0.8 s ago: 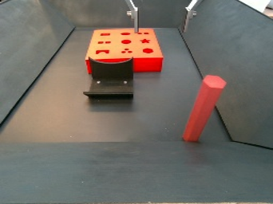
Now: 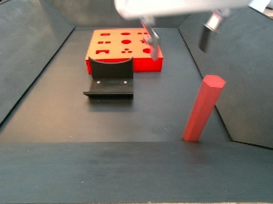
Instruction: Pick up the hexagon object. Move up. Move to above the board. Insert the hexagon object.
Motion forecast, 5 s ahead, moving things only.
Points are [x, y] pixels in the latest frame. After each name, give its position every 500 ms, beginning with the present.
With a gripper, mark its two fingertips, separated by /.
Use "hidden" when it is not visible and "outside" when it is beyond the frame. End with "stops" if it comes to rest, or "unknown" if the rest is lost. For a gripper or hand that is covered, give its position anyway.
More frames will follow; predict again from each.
red hexagonal peg: [204, 107] [204, 107] [204, 107] [204, 107] [204, 107] [203, 107] [200, 106] [203, 99] [216, 75] [238, 43] [225, 26]
gripper: [157, 56]/[199, 49] [177, 78]/[218, 67] [181, 93]/[220, 80] [186, 104]/[225, 90] [184, 115]/[222, 100] [194, 102]/[212, 96] [194, 102]/[211, 96] [195, 97]/[213, 91] [208, 70]/[227, 64] [236, 28]/[256, 24] outside

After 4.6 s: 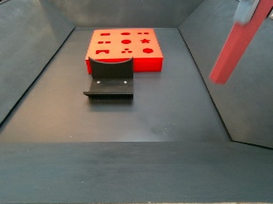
red hexagonal peg: [243, 36] [221, 23] [199, 10] [181, 0] hidden hidden [154, 0] [151, 4] [147, 9] [148, 16] [149, 23]
gripper: [242, 17]/[262, 13] outside outside outside outside outside outside outside outside outside [142, 10]/[155, 10]

